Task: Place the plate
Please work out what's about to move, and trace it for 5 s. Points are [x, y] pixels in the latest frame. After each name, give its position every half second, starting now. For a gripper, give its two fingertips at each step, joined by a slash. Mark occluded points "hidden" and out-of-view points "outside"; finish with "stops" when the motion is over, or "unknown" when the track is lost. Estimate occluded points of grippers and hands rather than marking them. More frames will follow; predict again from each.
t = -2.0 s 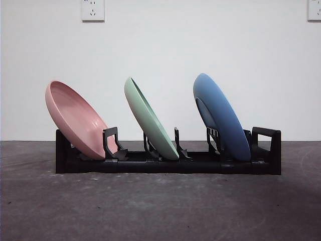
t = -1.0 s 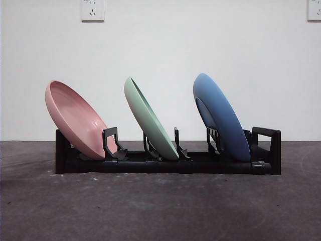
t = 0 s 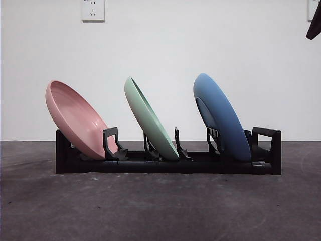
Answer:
blue plate: [222, 117] [222, 117] [222, 117] [221, 117] [221, 100] [229, 36] [267, 19] [284, 65] [207, 136] [159, 177] [153, 192]
right gripper: [306, 37]/[311, 40] [236, 17]/[261, 36] [190, 63]/[211, 73] [189, 81]/[204, 84] [194, 83]/[199, 82] outside outside [308, 77]/[313, 73] [219, 147]/[222, 138] [167, 202]/[170, 191] [167, 234]/[168, 208]

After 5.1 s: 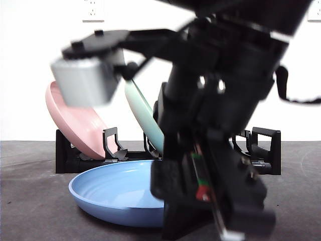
pink plate: [80, 120] [80, 120] [80, 120] [80, 120] [80, 120] [79, 117] [80, 75] [50, 55] [29, 32] [22, 54] [26, 102]
left gripper: outside outside [0, 28]/[11, 12] [23, 51]/[56, 43] [43, 84]/[69, 80] [51, 88]/[62, 86] [45, 54]/[51, 55] [16, 29]/[21, 31] outside outside outside

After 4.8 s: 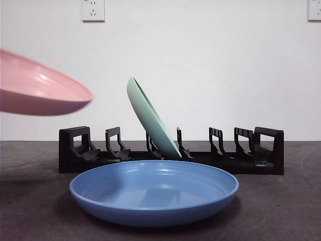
pink plate: [21, 81] [35, 137] [66, 143] [122, 166] [144, 169] [151, 184] stops
left gripper: outside outside outside [54, 165]/[64, 156] [67, 152]/[76, 150] [66, 156]/[72, 156] [29, 98]/[65, 92] outside outside outside outside
right gripper: outside outside outside outside outside outside outside [217, 27]/[240, 47] [156, 48]/[179, 62] [124, 71]/[145, 82] [121, 83]/[136, 87]

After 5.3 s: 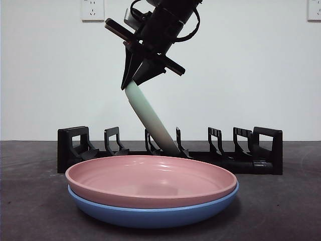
green plate: [152, 119] [154, 59] [157, 8] [178, 21] [192, 72] [155, 136] [150, 162] [153, 178] stops
black dish rack: [170, 153] [164, 153] [160, 154] stops
right gripper: [122, 90]/[132, 87] outside outside outside [196, 68]/[200, 62] [168, 146]/[170, 138] [142, 133]/[145, 126] [120, 94]/[124, 90] [237, 47]/[249, 47] [269, 37]/[275, 41] [272, 38]/[276, 42]

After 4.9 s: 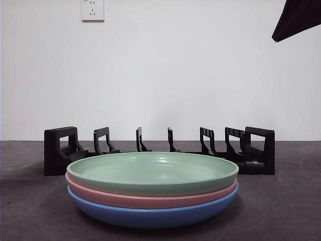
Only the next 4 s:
right gripper: [272, 38]/[276, 42] [272, 38]/[275, 42] [272, 37]/[276, 41] [272, 37]/[276, 41] [311, 11]/[314, 14] outside outside outside outside

